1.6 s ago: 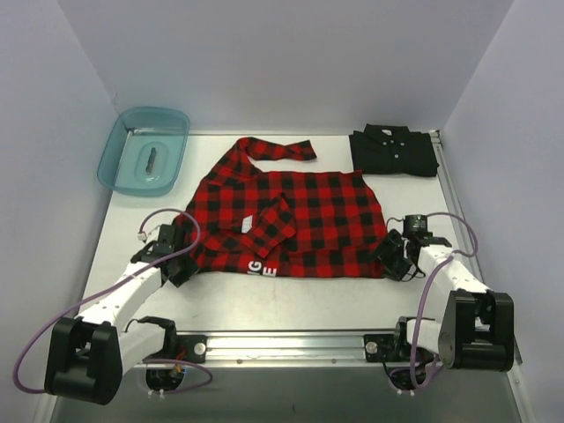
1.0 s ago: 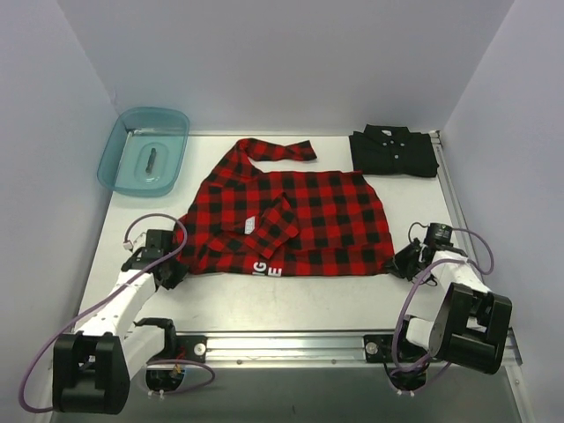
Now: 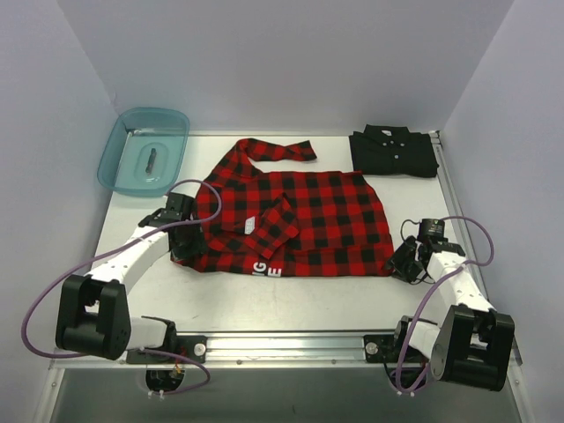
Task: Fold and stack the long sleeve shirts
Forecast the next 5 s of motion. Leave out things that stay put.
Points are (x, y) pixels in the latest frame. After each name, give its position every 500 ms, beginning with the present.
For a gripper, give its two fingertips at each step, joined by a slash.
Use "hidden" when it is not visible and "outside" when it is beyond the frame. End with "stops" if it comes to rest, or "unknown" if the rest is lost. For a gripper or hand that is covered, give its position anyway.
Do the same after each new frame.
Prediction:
robot's left gripper: (190, 256)/(204, 252) (201, 256)/(201, 256) (189, 259)/(189, 259) (190, 271)/(190, 271) (175, 266)/(192, 257) (207, 274)/(212, 270) (185, 277)/(192, 268) (183, 277)/(192, 267) (164, 272)/(183, 253) (147, 254)/(174, 239) (141, 257)/(168, 239)
robot's right gripper: (385, 267)/(392, 274) (385, 267)/(392, 274) (388, 271)/(392, 275) (391, 270)/(395, 273) (365, 249)/(378, 256) (333, 257)/(343, 262) (364, 257)/(372, 265) (353, 255)/(363, 261) (292, 251)/(305, 245) (259, 262)/(267, 247) (255, 267)/(262, 249)

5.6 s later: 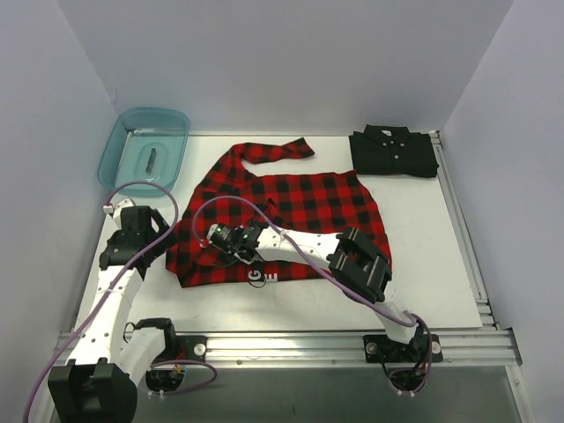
robot's left gripper: (143, 256)/(169, 239) (144, 256)/(170, 238) (145, 255)/(171, 238) (147, 254)/(173, 238) (149, 255)/(175, 238) (151, 255)/(177, 239) (154, 254)/(180, 239) (179, 250)/(205, 240) (217, 253)/(229, 247) (207, 254)/(213, 248) (207, 242)/(219, 232)
robot's right gripper: (261, 254)/(262, 250) (264, 195)/(267, 193) (256, 176)/(259, 175) (275, 175)/(278, 177) (306, 201)/(309, 203) (335, 230)/(338, 232) (347, 247)/(350, 249) (347, 242)/(365, 251) (320, 230)/(334, 237) (339, 241)/(350, 249) (283, 203)/(295, 209)

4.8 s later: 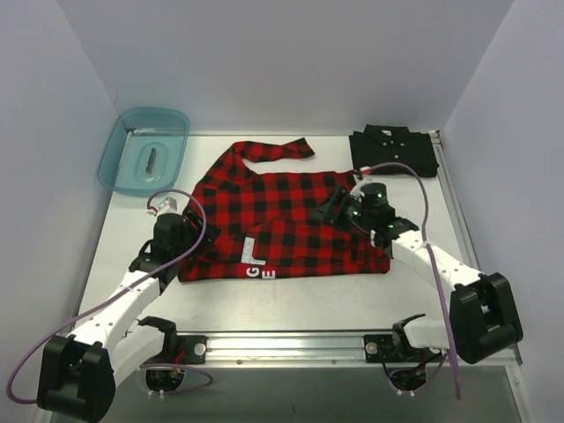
red and black plaid shirt: (279, 220) (278, 222) (276, 222) (276, 222) (276, 222) (277, 226) (277, 237) (277, 244) (275, 256) (274, 261) (274, 262)
robot's left gripper: (207, 241)/(219, 230) (205, 258)/(214, 250) (196, 263)/(201, 255) (183, 252)/(200, 235) (201, 262)/(224, 252) (199, 280)/(219, 268) (194, 264)/(216, 250) (202, 244)/(225, 235) (194, 269)/(215, 255) (181, 231)/(206, 220) (191, 213)/(212, 209)
robot's right gripper: (309, 212)/(322, 218) (234, 228)/(247, 231) (258, 212)/(267, 218) (296, 204)/(310, 209) (323, 253)/(336, 253) (335, 285)/(349, 285) (335, 271)/(351, 271) (323, 247)/(338, 246) (323, 279)/(338, 276) (333, 246)/(357, 246) (364, 220)/(387, 229)

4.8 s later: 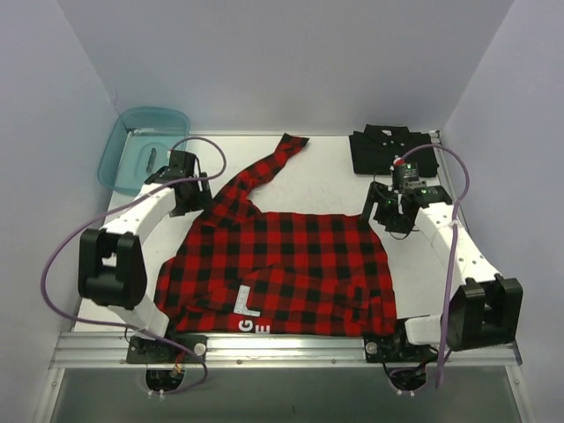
robot's left gripper: (184, 213)/(208, 208) (195, 218)/(214, 215) (201, 213)/(210, 212) (207, 212)/(209, 212) (208, 212)/(208, 212) (208, 212)/(208, 212) (205, 214)/(205, 214) (197, 204)/(197, 204) (193, 230)/(193, 230) (195, 257)/(196, 257) (179, 245)/(202, 238)
robot's right gripper: (361, 221)/(385, 229) (362, 220)/(384, 229) (359, 218)/(380, 226) (354, 215)/(373, 221) (351, 217)/(364, 220) (356, 215)/(362, 216) (360, 212)/(363, 213) (365, 208)/(368, 209) (363, 230)/(367, 231) (360, 251)/(371, 254) (353, 229)/(371, 234)

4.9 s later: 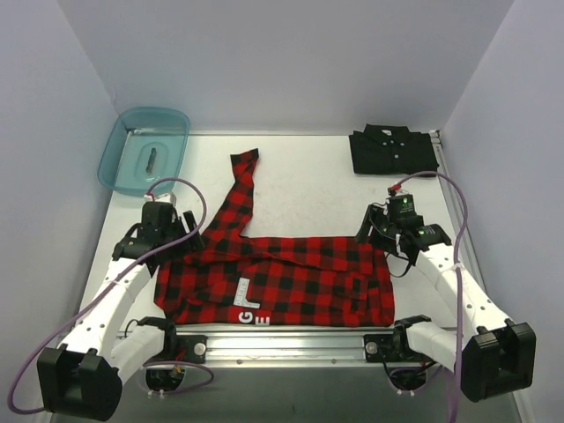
robot's left gripper: (180, 251)/(203, 243) (180, 251)/(203, 244) (193, 215)/(217, 208) (224, 184)/(242, 183) (242, 189)/(242, 189) (250, 192)/(250, 192) (244, 295)/(260, 303) (194, 241)/(217, 237) (180, 248)/(203, 243) stops
robot's right gripper: (357, 238)/(375, 244) (349, 255)/(365, 260) (336, 255)/(360, 258) (329, 256)/(356, 255) (331, 259)/(358, 258) (333, 256)/(359, 256) (328, 258)/(355, 257) (281, 237)/(303, 235) (250, 241)/(270, 240) (243, 244)/(262, 244) (249, 246)/(257, 246)

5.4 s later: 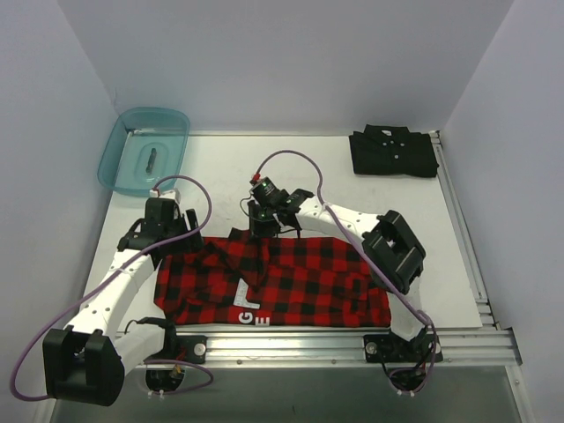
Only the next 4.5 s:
robot's left gripper: (179, 246)/(202, 241) (180, 246)/(202, 241) (180, 246)/(203, 240) (180, 246)/(203, 240) (179, 246)/(202, 240) (182, 244)/(204, 238) (188, 245)/(209, 240) (190, 248)/(211, 242) (200, 243)/(220, 235) (202, 246)/(221, 236)
robot's right gripper: (249, 239)/(253, 239) (240, 236)/(246, 235) (241, 239)/(247, 238) (247, 241)/(249, 241) (267, 249)/(270, 249) (316, 287)/(318, 286) (346, 276)/(349, 276) (349, 301)/(353, 301) (355, 277)/(384, 288) (347, 255)/(360, 261)

